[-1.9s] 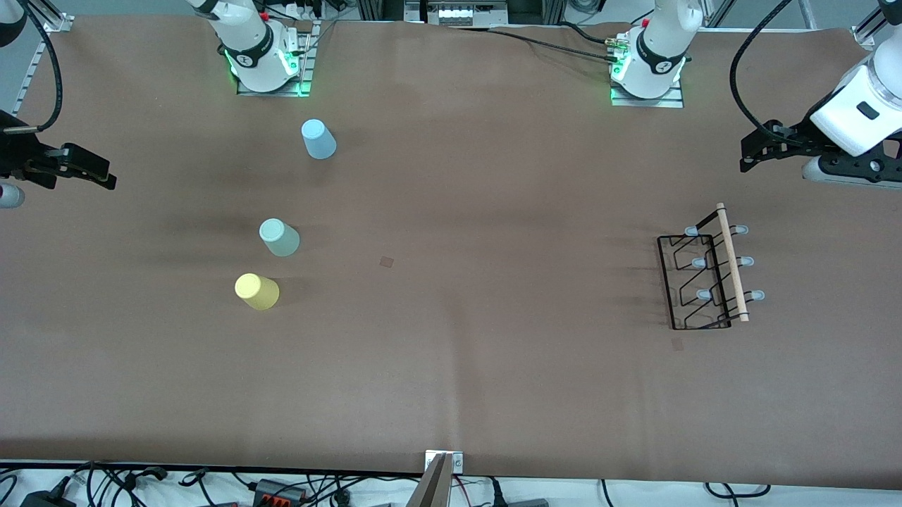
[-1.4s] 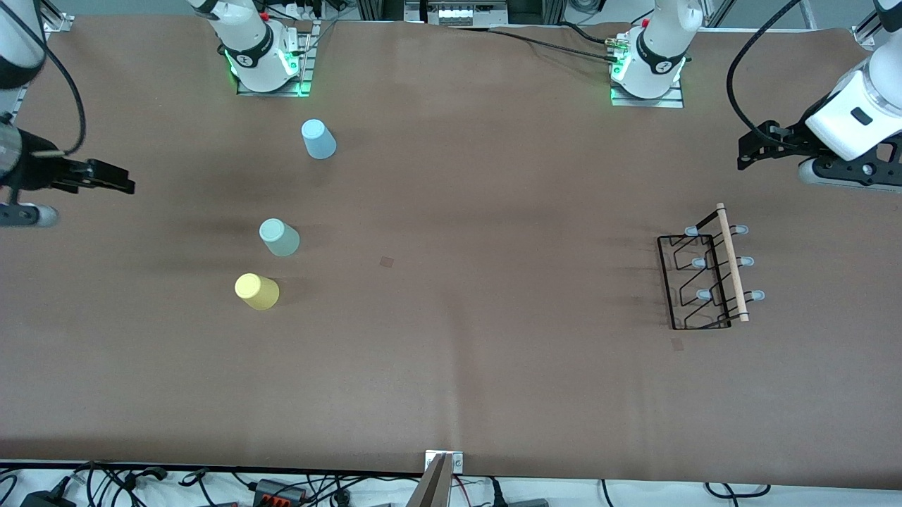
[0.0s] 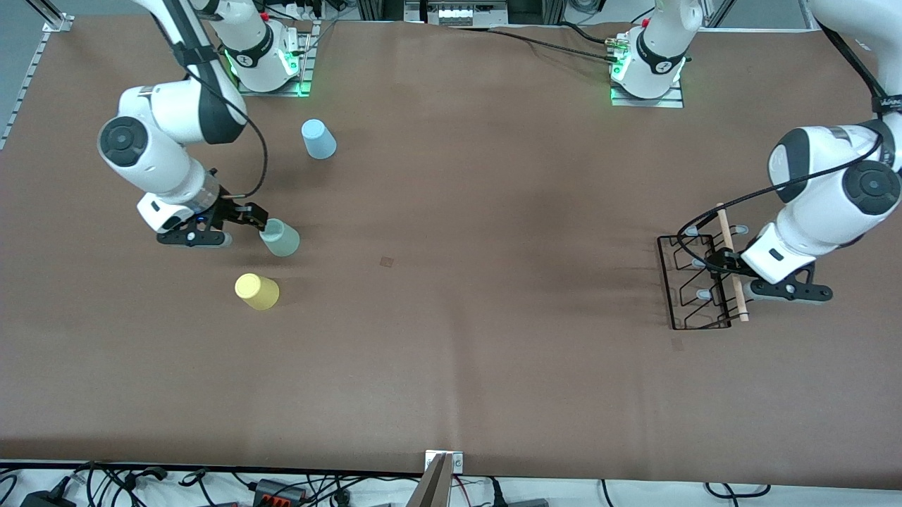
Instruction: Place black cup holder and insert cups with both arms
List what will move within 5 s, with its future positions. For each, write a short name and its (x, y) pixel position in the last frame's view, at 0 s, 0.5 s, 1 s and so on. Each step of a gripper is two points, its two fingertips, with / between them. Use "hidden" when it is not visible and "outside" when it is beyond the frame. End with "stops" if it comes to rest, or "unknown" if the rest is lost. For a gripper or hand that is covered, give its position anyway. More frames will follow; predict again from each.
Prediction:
black wire cup holder with wooden handle: (708, 273) (702, 262) (696, 250) (691, 239) (589, 230) (495, 231) (470, 233) (462, 235) stops
mint green cup: (279, 237) (279, 237) (279, 237) (279, 237) (277, 239) (260, 230) (245, 216) (240, 209) (251, 208) (313, 188) (401, 176)
robot's left gripper: (714, 276)/(759, 280) (719, 272)/(733, 272) (727, 273)/(734, 273) (708, 242)/(716, 243) (593, 218)/(600, 220) (493, 222)/(501, 223) (458, 223)/(465, 223) (457, 225)/(465, 226) (464, 227)/(495, 231) (561, 208)/(605, 225) (666, 203)/(711, 220)
robot's right gripper: (221, 227)/(260, 228) (251, 234)/(287, 237) (256, 228)/(292, 230) (254, 230)/(290, 234) (260, 235)/(285, 237) (246, 229)/(272, 231) (214, 202)/(244, 204) (218, 205)/(247, 206) (218, 206)/(248, 207) (291, 179)/(321, 186) (399, 163)/(425, 174)

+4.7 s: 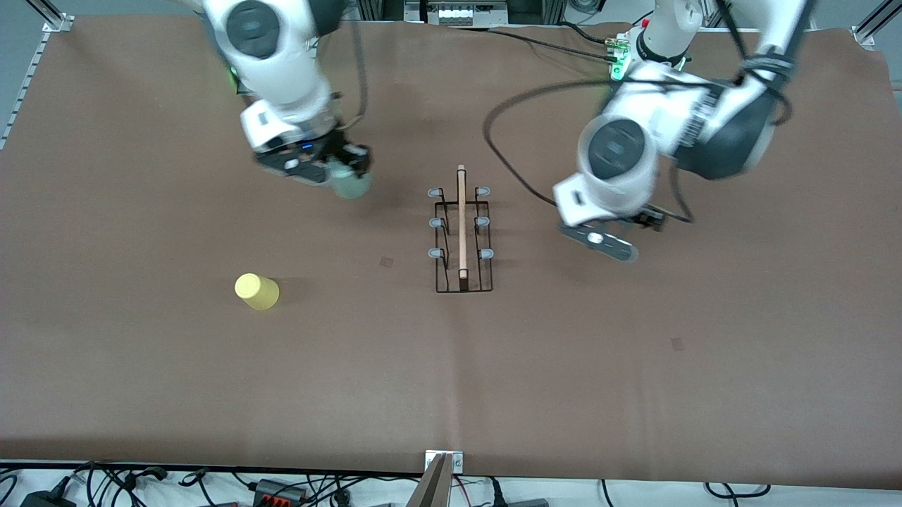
mint green cup: (348, 176) (426, 176) (434, 185) (436, 194) (434, 201) stops
yellow cup: (257, 292) (257, 292) (257, 292) (257, 292) (257, 292) (257, 292) (257, 292) (257, 293) (257, 294) (295, 284) (355, 267)
robot's left gripper: (599, 205)/(644, 223) (693, 206)/(739, 220) (773, 197)/(830, 210) (771, 206)/(828, 213) (760, 208)/(817, 213) (752, 214)/(809, 217) (748, 201)/(806, 205) (742, 198)/(800, 204) stops
robot's right gripper: (332, 166)/(361, 174) (410, 165)/(436, 177) (419, 174)/(444, 185) (420, 177)/(452, 193) (349, 191)/(388, 208) (237, 255)/(279, 261) (232, 278)/(273, 279) (228, 291)/(268, 289) (237, 288)/(270, 286) (230, 287)/(260, 286) (320, 256)/(351, 264)

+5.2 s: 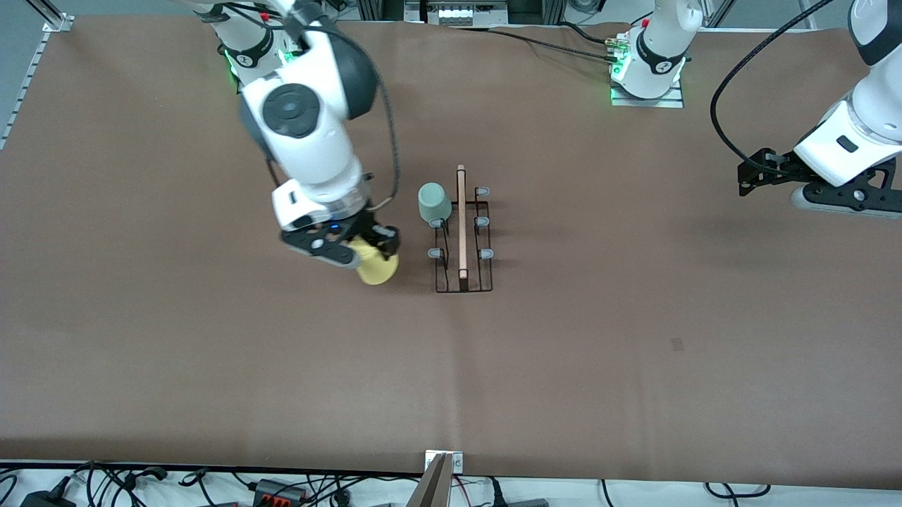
yellow cup: (374, 262) (422, 259) (430, 262) (434, 260) stops
robot's right gripper: (355, 247)/(384, 257) (408, 244)/(435, 256) (416, 248)/(442, 260) (393, 250)/(432, 265) (187, 237)/(234, 252) (17, 197)/(71, 210) outside/(55, 194) (34, 188)/(92, 193) (41, 186)/(97, 192) (27, 187)/(86, 193) (20, 185)/(79, 192)

